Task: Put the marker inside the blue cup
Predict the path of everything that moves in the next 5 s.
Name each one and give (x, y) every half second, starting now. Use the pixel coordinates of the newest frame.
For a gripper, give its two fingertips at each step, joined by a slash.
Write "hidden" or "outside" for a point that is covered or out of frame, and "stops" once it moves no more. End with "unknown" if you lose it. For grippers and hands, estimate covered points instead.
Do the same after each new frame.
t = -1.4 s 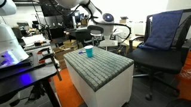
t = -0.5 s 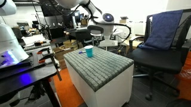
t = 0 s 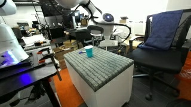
gripper: (110, 44)/(102, 45) (110, 45)/(102, 45) (110, 44)/(101, 45) (110, 44)/(101, 45) (108, 42)/(99, 43) (104, 41)/(96, 41) (102, 38)/(94, 39) (100, 36)/(92, 38) (97, 35)/(90, 37) (93, 36)/(85, 38) (89, 38)/(82, 40)

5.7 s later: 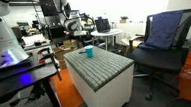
gripper: (88, 37)/(82, 38) (87, 39)/(81, 39) (86, 39)/(80, 39) (86, 38)/(80, 37) (85, 40)/(81, 38) (83, 41)/(79, 39) (81, 41)/(78, 39) (82, 42)/(79, 40) (82, 44)/(79, 41) (82, 45)/(79, 43) (83, 46)/(81, 43)

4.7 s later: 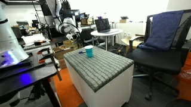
marker with purple cap: (84, 52) (84, 52) (84, 52) (84, 52) (84, 52) (84, 52) (84, 52) (84, 51) (84, 49) (84, 46) (85, 43)
gripper: (82, 45)/(79, 43) (84, 47)/(82, 44) (85, 50)/(82, 47) (85, 51)/(83, 48) (85, 51)/(83, 49) (85, 52)/(83, 50) (86, 53)/(85, 52) (85, 52)/(85, 52) (85, 50)/(85, 49) (86, 47)/(86, 47) (87, 44)/(87, 44)

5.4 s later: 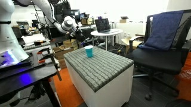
marker with purple cap: (85, 41) (86, 40) (86, 39) (87, 39) (88, 40) (88, 41) (89, 42) (90, 42) (90, 43) (89, 46) (89, 48)
gripper: (87, 41)/(87, 41) (88, 40)/(88, 40) (89, 39)/(89, 39) (89, 39)/(90, 39) (89, 40)/(90, 40) (90, 41)/(90, 41) (91, 41)/(92, 41) (92, 41)/(92, 41) (91, 43)/(92, 43) (91, 45)/(91, 45) (91, 45)/(92, 45)

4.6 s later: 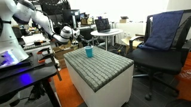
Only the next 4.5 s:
marker with purple cap: (89, 46) (89, 49) (90, 51) stops
gripper: (91, 45)/(92, 45) (90, 45)/(92, 45) (90, 45)/(91, 45) (89, 45)/(90, 44) (86, 43)/(88, 42) (86, 39)/(88, 38) (86, 35)/(86, 34) (84, 29)/(83, 27) (84, 26)/(81, 25) (83, 29)/(80, 27)

